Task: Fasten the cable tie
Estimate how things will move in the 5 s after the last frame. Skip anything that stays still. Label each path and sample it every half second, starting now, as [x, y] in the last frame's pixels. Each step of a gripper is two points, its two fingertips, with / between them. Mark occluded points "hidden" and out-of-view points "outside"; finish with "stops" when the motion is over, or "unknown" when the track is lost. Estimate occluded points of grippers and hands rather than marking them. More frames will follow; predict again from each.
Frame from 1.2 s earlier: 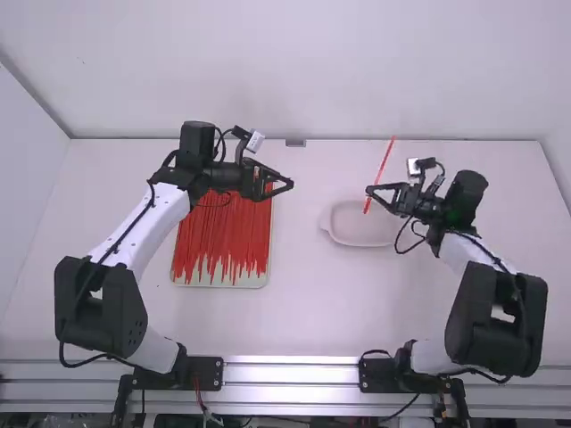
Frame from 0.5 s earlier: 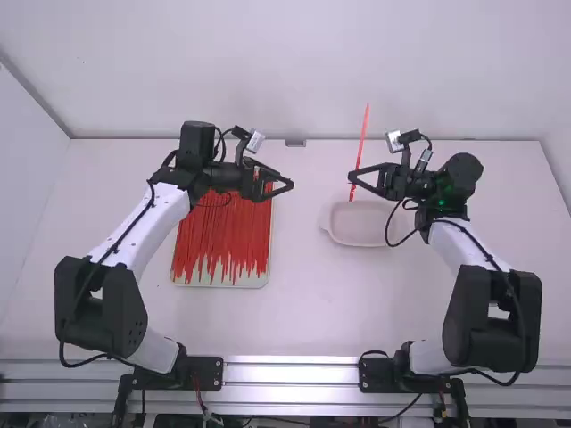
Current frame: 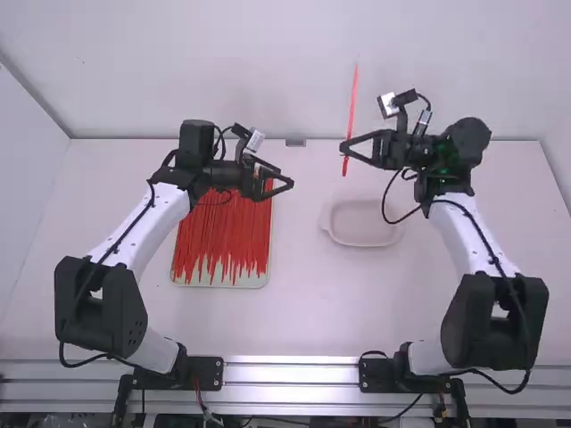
red cable tie: [351, 124] [371, 91] [376, 123] [382, 154] [377, 176] [375, 197] [365, 211] [363, 212] stops
robot's left gripper: [280, 171]/[292, 183] [281, 167]/[293, 181] [281, 167]/[293, 181] [281, 166]/[293, 180] [275, 166]/[291, 178] [273, 165]/[291, 177] [273, 164]/[290, 177] [242, 168]/[265, 175] [226, 177]/[255, 184] [210, 175]/[237, 184] [189, 179]/[211, 185]
robot's right gripper: [341, 147]/[341, 147] [360, 110]/[360, 110] [400, 116]/[400, 116] [380, 160]/[380, 160] [367, 185]/[367, 185] [370, 201]/[370, 201] [350, 208]/[371, 214] [347, 205]/[383, 214] [332, 204]/[372, 206] [359, 196]/[395, 198] [406, 193]/[432, 194]

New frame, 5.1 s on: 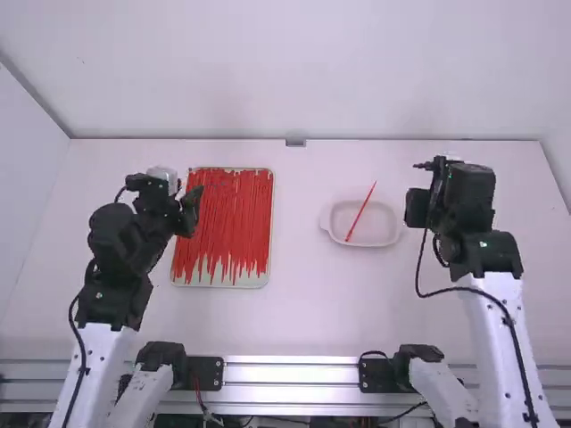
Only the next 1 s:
robot's left gripper: [182, 181]/[202, 186] [170, 212]/[176, 212] [179, 234]/[179, 234]
robot's right gripper: [409, 195]/[432, 195] [421, 201]/[428, 201] [427, 211]/[427, 211]

